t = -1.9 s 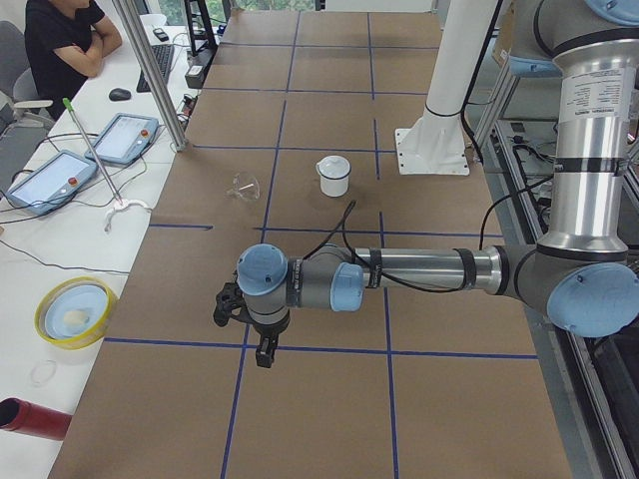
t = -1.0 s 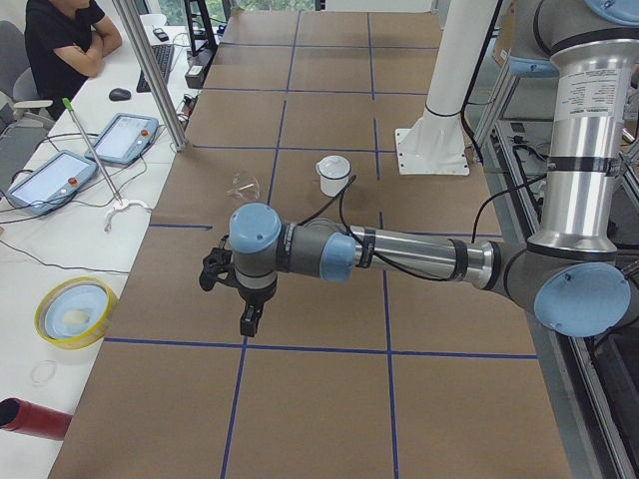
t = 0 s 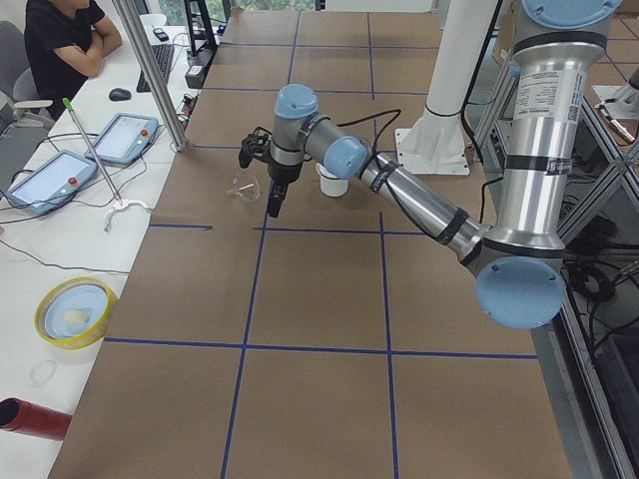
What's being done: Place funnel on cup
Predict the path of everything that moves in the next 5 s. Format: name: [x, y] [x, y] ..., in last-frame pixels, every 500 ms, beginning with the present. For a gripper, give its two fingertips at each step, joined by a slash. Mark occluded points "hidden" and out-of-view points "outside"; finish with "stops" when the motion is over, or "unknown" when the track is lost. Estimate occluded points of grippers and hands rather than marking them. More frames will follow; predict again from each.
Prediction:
robot's left gripper: [274, 216]/[283, 191] [292, 186]/[300, 165] [304, 175]/[310, 155] [326, 164]/[326, 146] [331, 165]/[330, 149] [336, 165]/[336, 151] [336, 166]/[336, 153] stops

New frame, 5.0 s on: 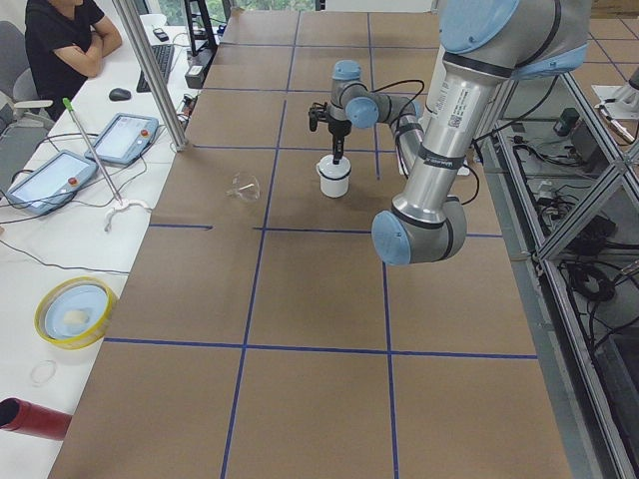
white round lid: [334, 165] [327, 156] [318, 173] [312, 194] [310, 208] [312, 212] stops
robot's left gripper: [336, 164]/[336, 157] [330, 155]/[330, 148] [318, 168]/[319, 161] [313, 195]/[314, 187] [312, 210]/[312, 203] [314, 212]/[315, 205] [315, 212]/[316, 204] [319, 210]/[322, 192] [311, 189]/[308, 169] [286, 175]/[274, 155] [266, 181]/[251, 162]

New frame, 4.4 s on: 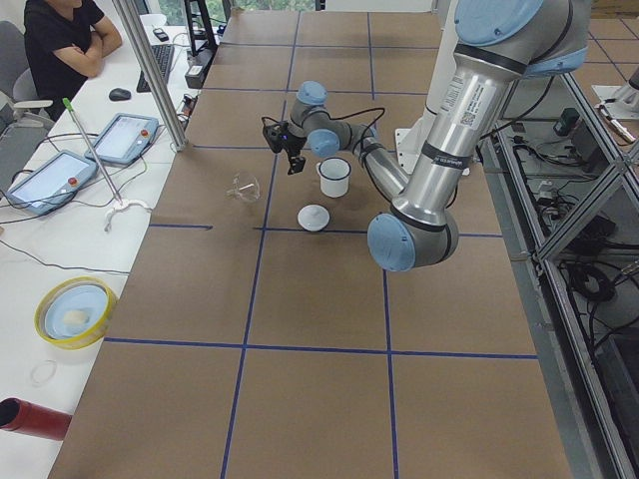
clear funnel: [245, 187] [245, 187] [245, 187] [244, 186] [242, 182] [249, 164] [268, 141] [303, 140] [323, 141] [331, 146] [335, 152]
robot's left gripper: [290, 175]/[279, 155] [268, 181]/[254, 161] [256, 185]/[241, 165] [248, 185]/[234, 167] [240, 181]/[234, 172] [231, 152]/[230, 151] [255, 127]/[254, 126] [288, 125]/[288, 124] [324, 134]/[324, 133] [332, 140]/[331, 139] [331, 144]/[330, 143]

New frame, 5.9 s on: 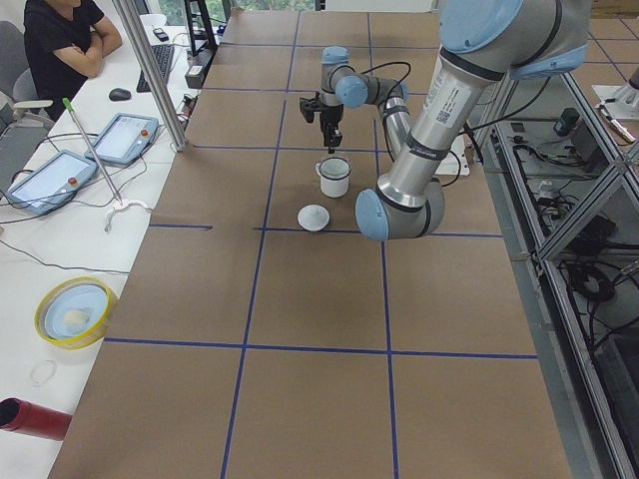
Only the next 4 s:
robot's left gripper: [332, 154]/[328, 147] [334, 149]/[325, 134] [306, 140]/[303, 122] [249, 175]/[257, 156] [203, 239]/[220, 216] [219, 312]/[238, 282] [262, 360]/[275, 325] [278, 366]/[288, 329] [279, 365]/[288, 329]

